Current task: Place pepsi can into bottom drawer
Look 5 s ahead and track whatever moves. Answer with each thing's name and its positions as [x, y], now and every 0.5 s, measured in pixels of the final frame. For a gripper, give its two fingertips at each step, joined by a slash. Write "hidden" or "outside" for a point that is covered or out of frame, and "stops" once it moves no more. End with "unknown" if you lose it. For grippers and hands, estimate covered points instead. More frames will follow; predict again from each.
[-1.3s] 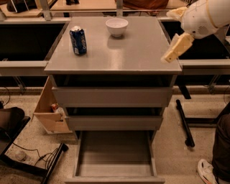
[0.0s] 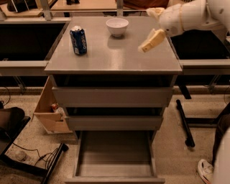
blue Pepsi can: [78, 41] [78, 41] [78, 41] [78, 41] [78, 41] [78, 41] [77, 41] [76, 41] [76, 41] [77, 38] [81, 30]
robot gripper with yellow fingers: [140, 50]/[147, 11] [115, 50]/[122, 17] [97, 50]/[109, 22] [82, 48]/[99, 24] [77, 45]/[94, 22] [72, 43]/[90, 21] [68, 42]/[82, 25] [65, 39]/[76, 27] [66, 37]/[75, 28] [67, 34]/[77, 24] [70, 24]/[80, 15]

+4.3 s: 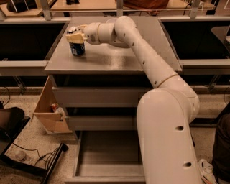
blue Pepsi can: [76, 41] [80, 33] [80, 13] [86, 11] [91, 40] [96, 84] [98, 99] [97, 113] [95, 122] [93, 129] [91, 135]
robot gripper with yellow fingers: [66, 37]/[75, 28] [69, 28]/[79, 18] [68, 3]/[79, 0] [72, 1]/[85, 0] [77, 31]/[91, 27] [83, 76]/[97, 69] [85, 92]/[100, 82] [85, 108]/[98, 98] [84, 118]/[96, 108] [83, 125]/[94, 115] [82, 133]/[91, 122]

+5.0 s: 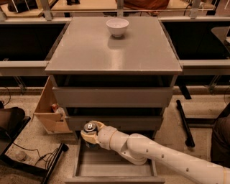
blue Pepsi can: [91, 135] [88, 142] [86, 151] [88, 151] [94, 151] [97, 151] [98, 151] [100, 153] stops
robot gripper with yellow fingers: [82, 133]/[91, 122] [80, 142]/[88, 130] [78, 151]/[85, 140] [80, 151]/[87, 140] [86, 151]/[92, 140] [90, 151]/[95, 141] [92, 152]/[96, 142] [94, 154]/[97, 143] [96, 155]/[98, 145] stops

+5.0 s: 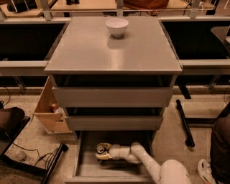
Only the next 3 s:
robot gripper with yellow fingers: [96, 155]/[98, 144] [98, 165]/[103, 138] [97, 165]/[102, 138] [97, 166]/[101, 138] [95, 171]/[97, 141] [94, 170]/[98, 140] [93, 167]/[100, 137]

